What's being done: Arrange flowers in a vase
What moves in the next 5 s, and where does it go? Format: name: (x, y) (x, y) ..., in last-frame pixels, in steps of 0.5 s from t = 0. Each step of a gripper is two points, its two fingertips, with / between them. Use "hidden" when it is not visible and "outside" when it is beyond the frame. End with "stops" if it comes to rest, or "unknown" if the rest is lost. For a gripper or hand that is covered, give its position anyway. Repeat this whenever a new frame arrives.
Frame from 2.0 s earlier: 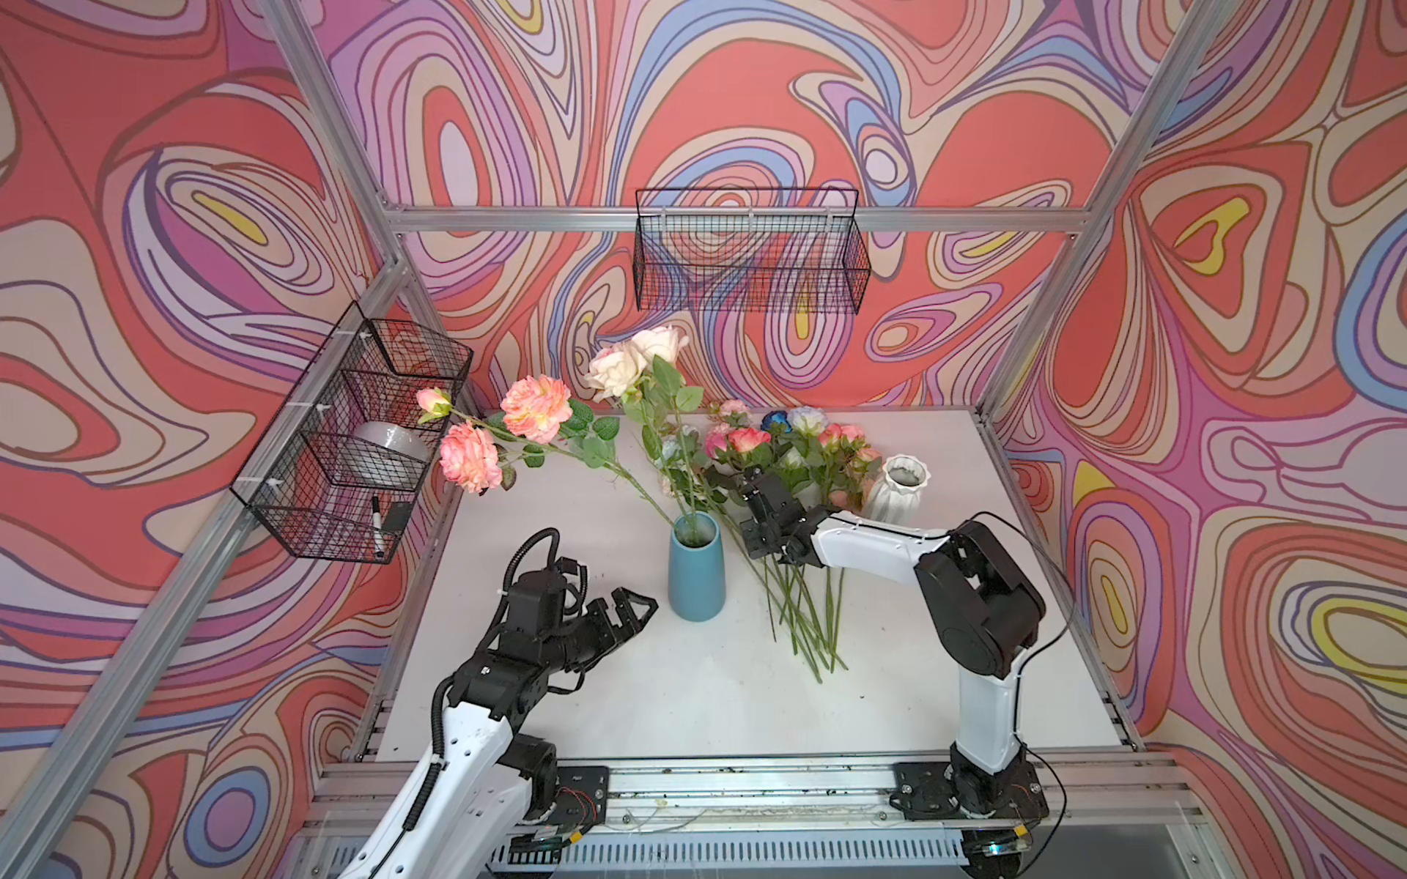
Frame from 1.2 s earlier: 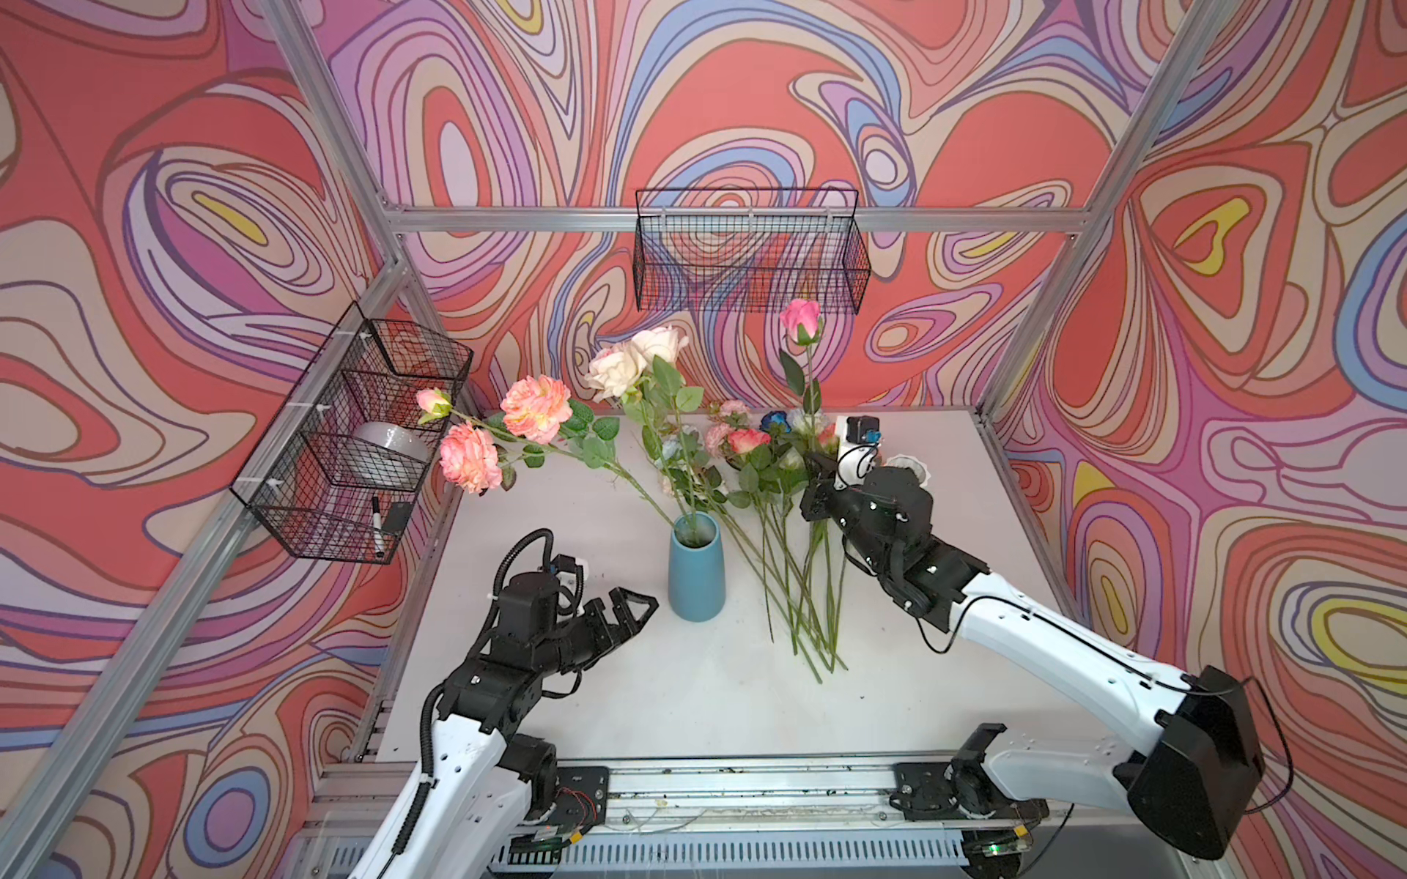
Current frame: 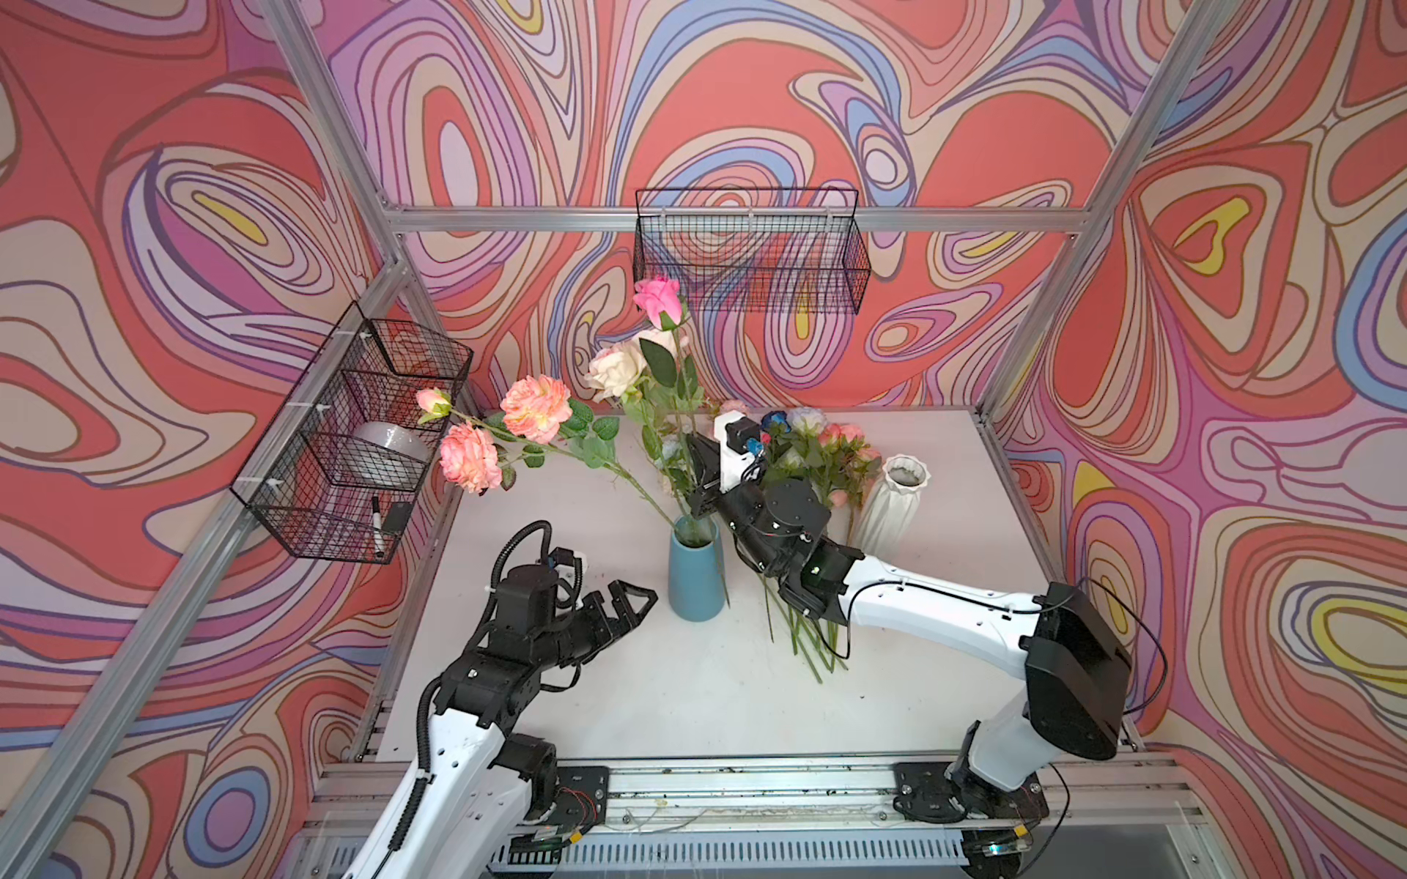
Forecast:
bright pink rose: (675, 396) (699, 297) (706, 351) (714, 405) (714, 426) stops
coral rose: (767, 501) (767, 501) (767, 501) (767, 501) (767, 501) (767, 501) (767, 501) (767, 501) (774, 502) (794, 477) (816, 436)
robot's right gripper: (689, 436)/(689, 436) (695, 371)/(695, 371) (652, 393)/(652, 393) (690, 460)/(711, 451) (744, 551)/(763, 543) (773, 588)/(783, 587) (754, 526)/(764, 525) (753, 513)/(760, 513) (760, 517)/(760, 517) (783, 493)/(783, 493) (819, 473)/(819, 473)

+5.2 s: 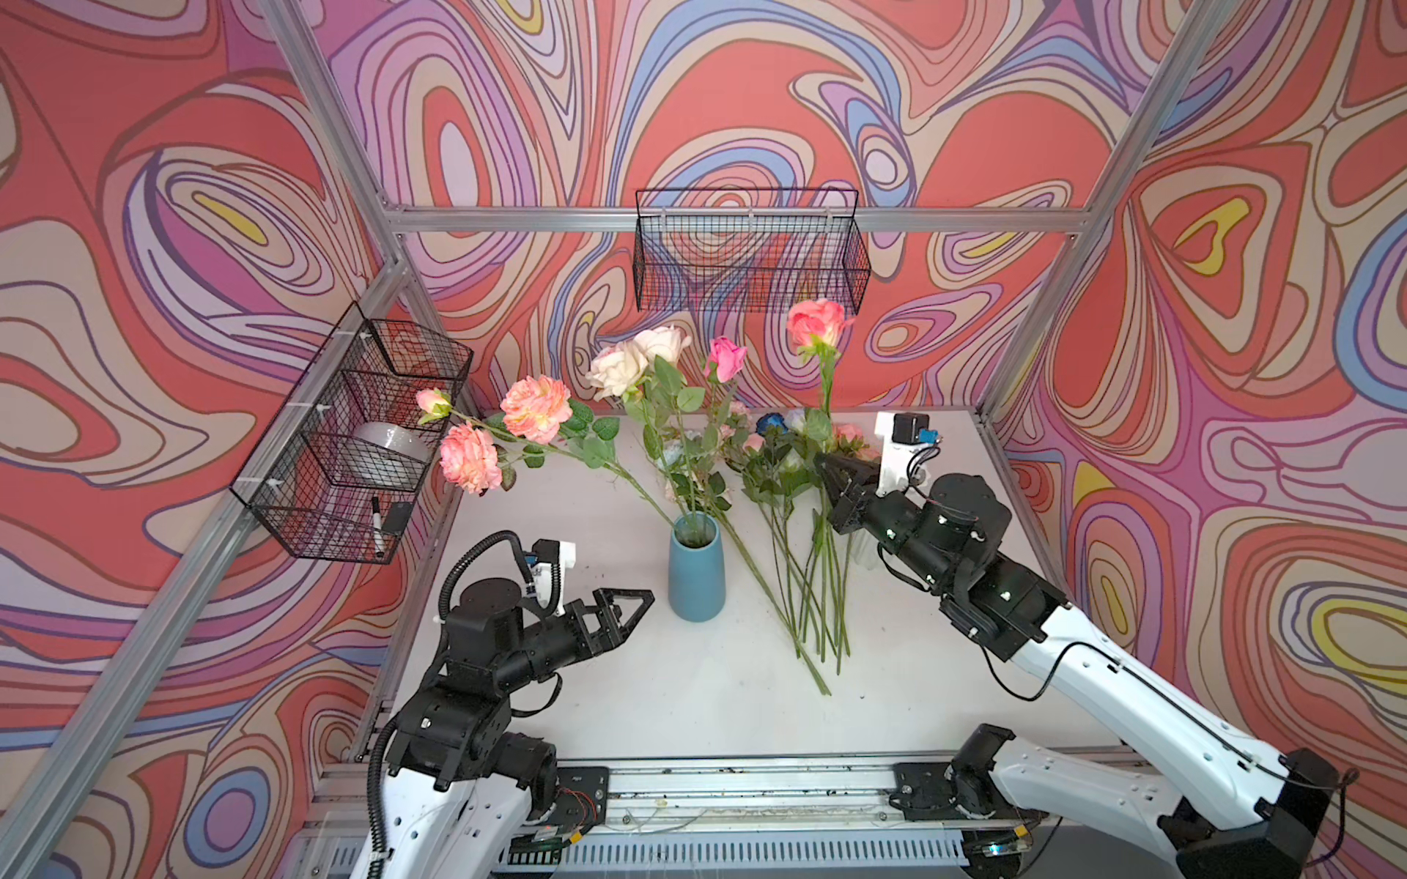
coral rose: (824, 420) (708, 275) (664, 330) (676, 409) (679, 422) stops
dark blue rose: (783, 488) (783, 488) (783, 488) (783, 488) (783, 488) (783, 488) (783, 488) (794, 470) (818, 433) (819, 392) (730, 385)
robot's left gripper: (621, 609)/(651, 596) (614, 611)/(648, 594) (616, 617)/(650, 599) (619, 619)/(652, 600) (621, 619)/(654, 600) (623, 625)/(656, 604) (623, 625)/(656, 604) (624, 623)/(656, 604) (632, 608)/(656, 598) (641, 587)/(654, 586) (633, 544)/(638, 557)
robot's right gripper: (816, 455)/(816, 455) (707, 353)/(707, 353) (663, 373)/(663, 373) (682, 454)/(700, 443) (734, 515)/(753, 506) (771, 567)/(785, 565) (771, 570)/(780, 570) (780, 534)/(780, 534) (823, 510)/(823, 510) (872, 522)/(872, 522) (817, 548)/(817, 548)

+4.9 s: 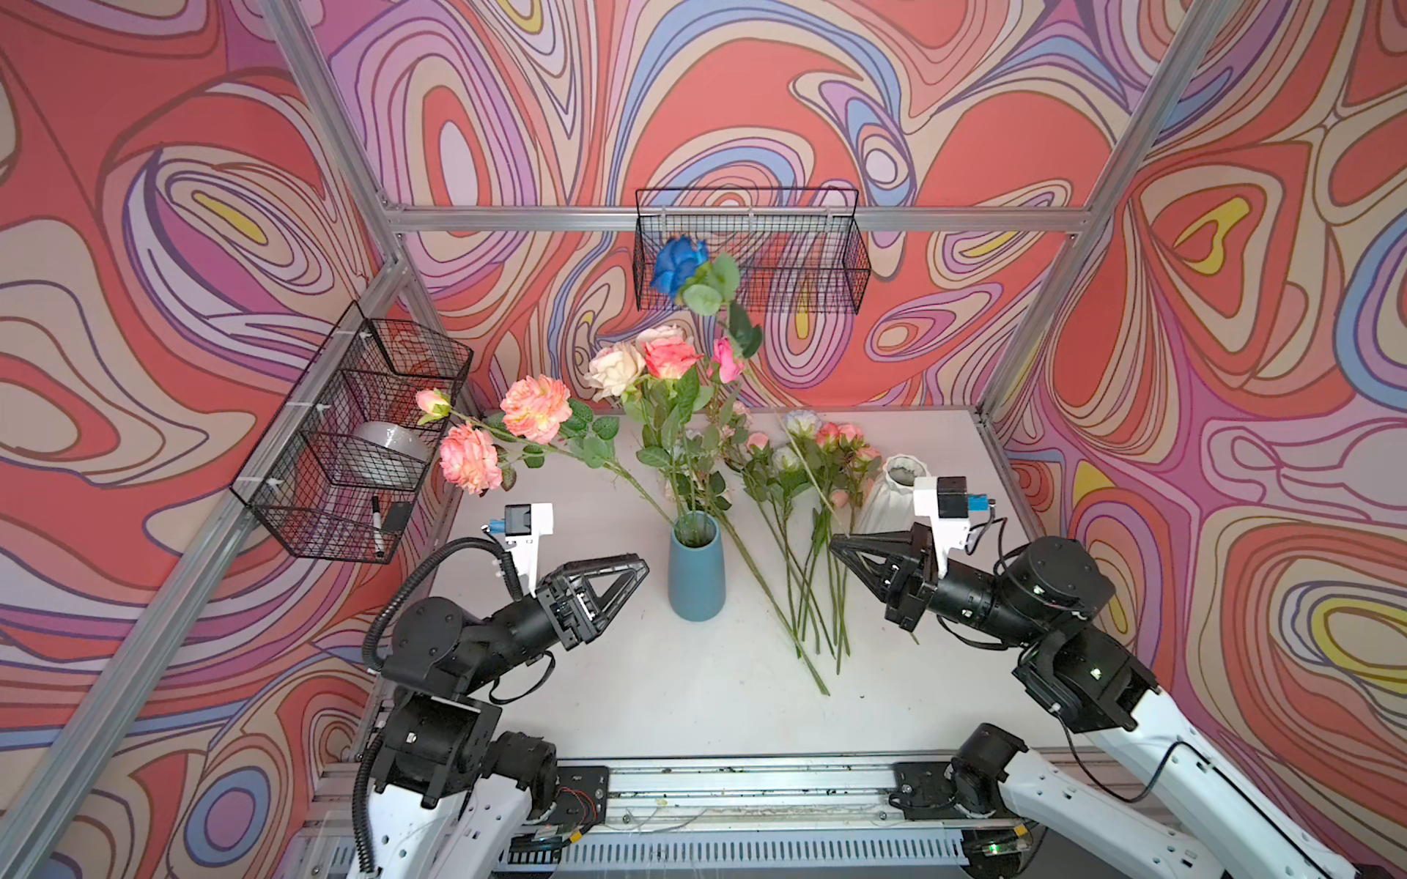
dark blue rose: (752, 380) (642, 402) (600, 426) (583, 369) (565, 312) (599, 346) (634, 381) (668, 415) stops
robot's left gripper: (638, 559)/(645, 566) (636, 478)/(642, 491) (685, 473)/(689, 489) (676, 461)/(677, 462) (651, 405)/(653, 406) (619, 396)/(622, 397) (643, 413)/(646, 414) (639, 438)/(687, 448) (615, 477)/(667, 494) (621, 580)/(657, 588) (621, 588)/(656, 594)
robot's right gripper: (829, 541)/(829, 541) (799, 572)/(799, 572) (769, 585)/(769, 585) (772, 592)/(773, 567) (807, 580)/(815, 558) (810, 579)/(818, 558) (812, 578)/(821, 558) (805, 578)/(817, 555) (772, 565)/(792, 554) (754, 571)/(774, 565) (752, 571)/(756, 571)

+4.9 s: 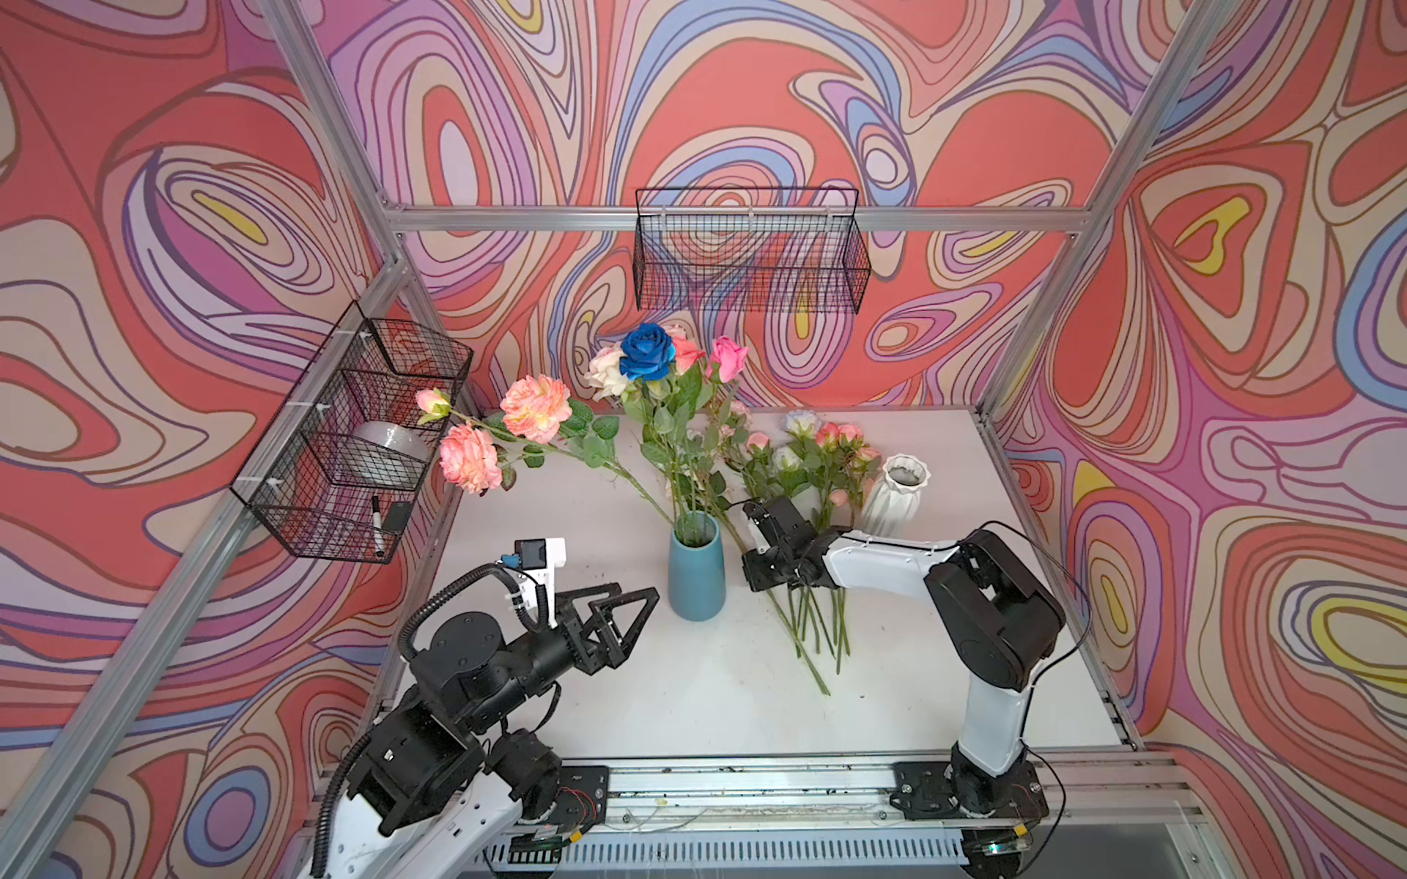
light blue flower stem: (759, 501) (772, 505) (772, 505) (770, 502) (785, 462) (838, 368) (720, 228) (666, 278) (668, 344) (700, 366) (712, 374)
cream peony stem: (741, 543) (783, 538) (780, 538) (781, 544) (783, 560) stops
robot's right gripper: (747, 571)/(754, 569) (775, 550)/(795, 548) (752, 526)/(767, 523) (760, 521)/(760, 521) (789, 491)/(789, 491) (842, 435)/(842, 435) (725, 343)/(725, 343) (679, 332)/(679, 332) (689, 438)/(691, 437) (718, 489)/(737, 477) (770, 576)/(785, 572)

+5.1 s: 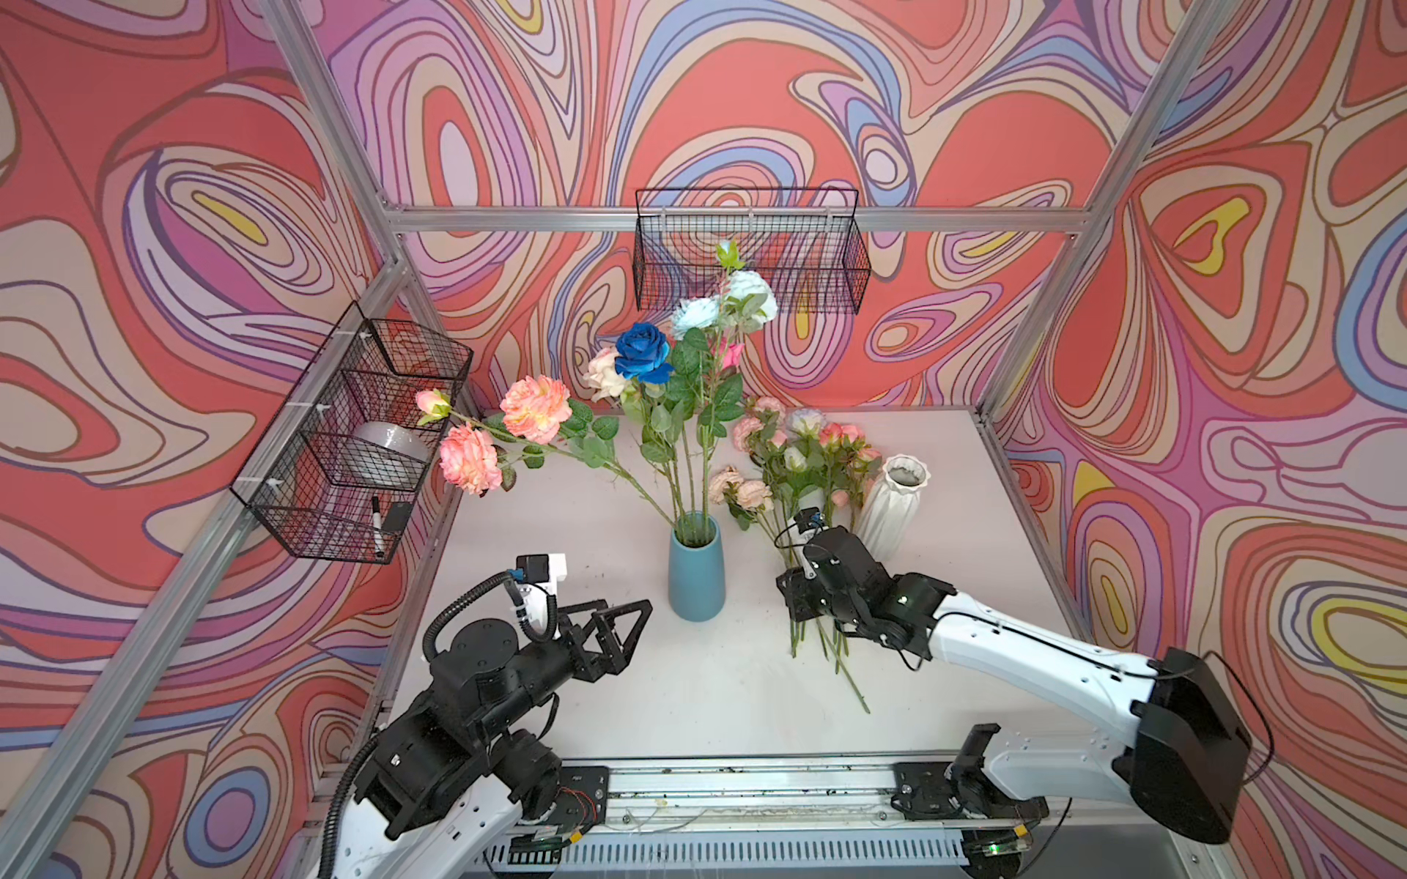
cream peony stem: (783, 560) (783, 560) (783, 563) (785, 523) (820, 441) (823, 340) (719, 336) (615, 368) (570, 329) (635, 332) (677, 405)
robot's left gripper: (608, 603)/(649, 605) (609, 607)/(650, 608) (611, 608)/(651, 610) (619, 601)/(658, 605) (641, 567)/(674, 573) (661, 518)/(687, 530) (693, 453)/(715, 469) (704, 452)/(717, 460) (673, 425)/(676, 427) (688, 411)/(691, 412) (674, 453)/(709, 464)
robot's right gripper: (778, 581)/(792, 578) (798, 592)/(809, 590) (802, 594)/(802, 594) (802, 558)/(802, 558) (843, 515)/(843, 515) (864, 465)/(864, 465) (778, 475)/(778, 475) (723, 509)/(723, 509) (761, 508)/(766, 499) (813, 511)/(817, 505) (814, 517)/(823, 507)

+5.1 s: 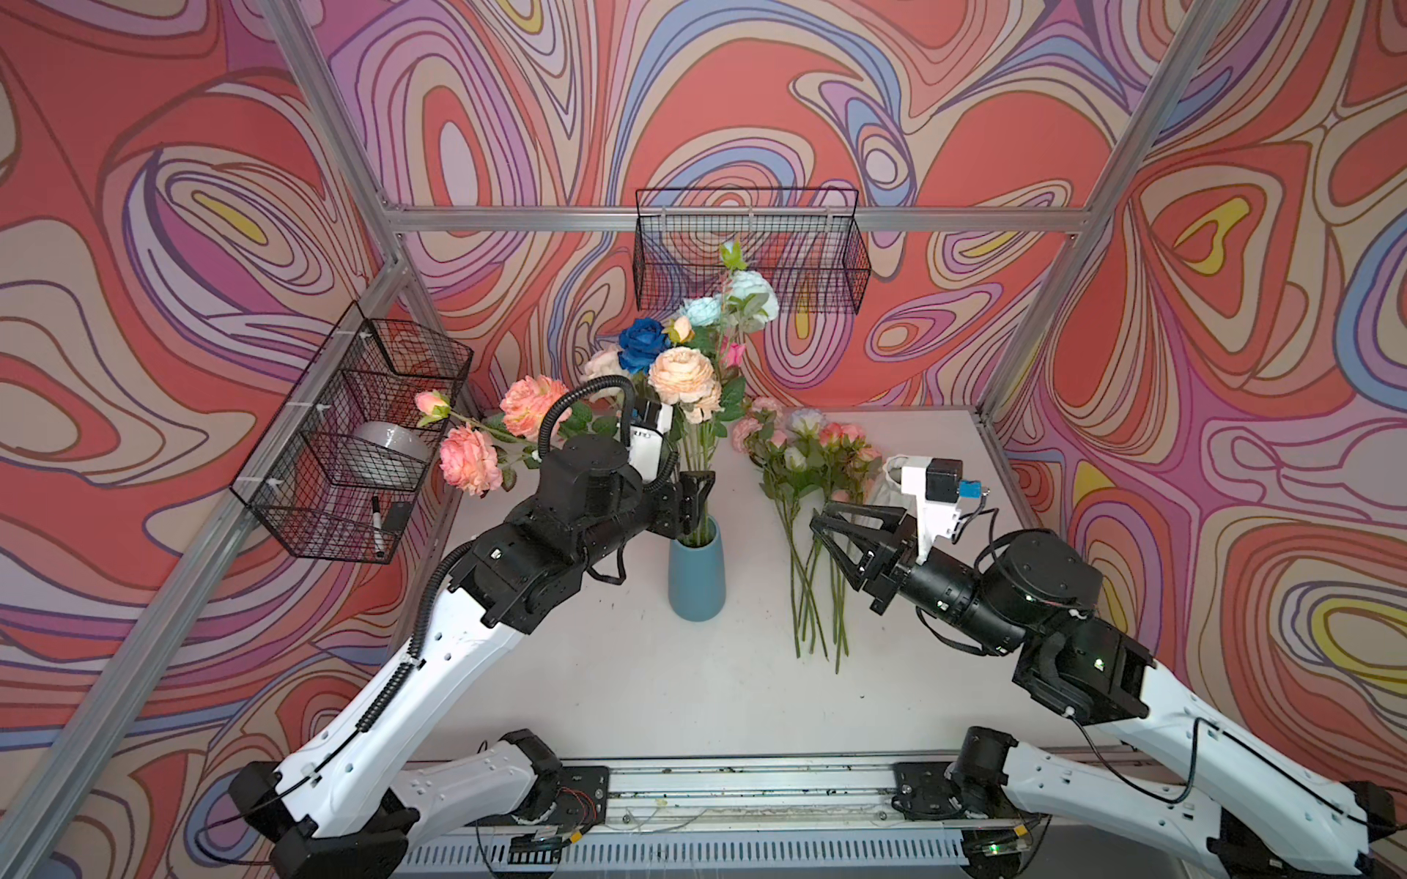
pale pink peony stem: (776, 488) (776, 488) (776, 488) (776, 488) (776, 488) (776, 488) (776, 487) (777, 477) (780, 433) (833, 368) (777, 260)
robot's left gripper: (669, 463)/(713, 476) (632, 492)/(680, 507) (634, 580)/(671, 589) (627, 601)/(659, 610) (623, 605)/(655, 614) (625, 605)/(658, 613) (627, 607)/(661, 613) (626, 607)/(661, 613) (623, 606)/(658, 612) (608, 599)/(645, 605) (602, 601)/(641, 605)
robot's right gripper: (812, 520)/(823, 508) (790, 544)/(810, 534) (790, 566)/(802, 565) (772, 528)/(782, 527) (774, 523)/(783, 522) (775, 519)/(786, 517) (777, 508)/(785, 506) (781, 517)/(781, 517) (786, 476)/(786, 476) (850, 448)/(850, 448) (747, 416)/(747, 416)

